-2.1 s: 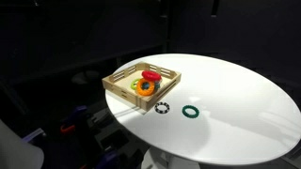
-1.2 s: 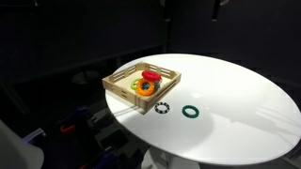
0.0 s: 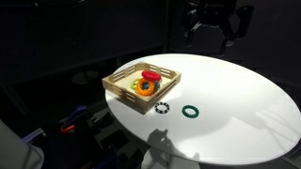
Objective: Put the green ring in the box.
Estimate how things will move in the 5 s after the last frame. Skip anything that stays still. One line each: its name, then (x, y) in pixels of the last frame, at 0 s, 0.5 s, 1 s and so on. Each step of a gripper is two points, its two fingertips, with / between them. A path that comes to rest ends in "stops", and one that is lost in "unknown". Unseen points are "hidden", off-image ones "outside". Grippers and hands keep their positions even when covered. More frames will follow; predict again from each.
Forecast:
gripper: (220, 56)/(189, 47) (219, 58)/(189, 49) (215, 72)/(188, 62) (212, 86)/(188, 76) (205, 102)/(185, 90) (203, 110)/(184, 98) (202, 115)/(185, 102) (202, 115)/(184, 102) (201, 116)/(184, 103) (200, 117)/(184, 105) (197, 117)/(185, 107)

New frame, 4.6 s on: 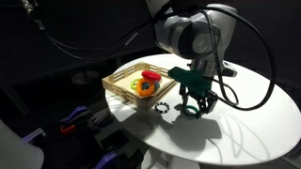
dark green ring: (190, 111) (190, 106) (189, 100) (183, 84) (172, 71) (161, 67) (151, 68) (147, 73) (144, 82) (142, 92) (141, 94)
gripper: (198, 117)/(184, 106) (198, 116)/(185, 107) (196, 106)/(184, 97) (189, 88)/(177, 80) (179, 75)/(166, 68) (166, 71)/(154, 65) (157, 71)/(144, 66) (152, 74)/(139, 68) (153, 77)/(140, 72) (157, 78)/(140, 72) (164, 82)/(146, 74)

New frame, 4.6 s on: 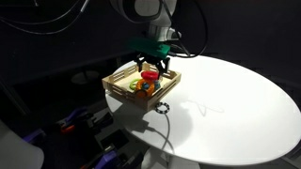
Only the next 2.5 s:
gripper: (158, 79)/(140, 72) (167, 82)/(148, 74) (178, 78)/(157, 69) (183, 63)/(159, 56) (186, 40)/(158, 34) (193, 18)/(162, 16)

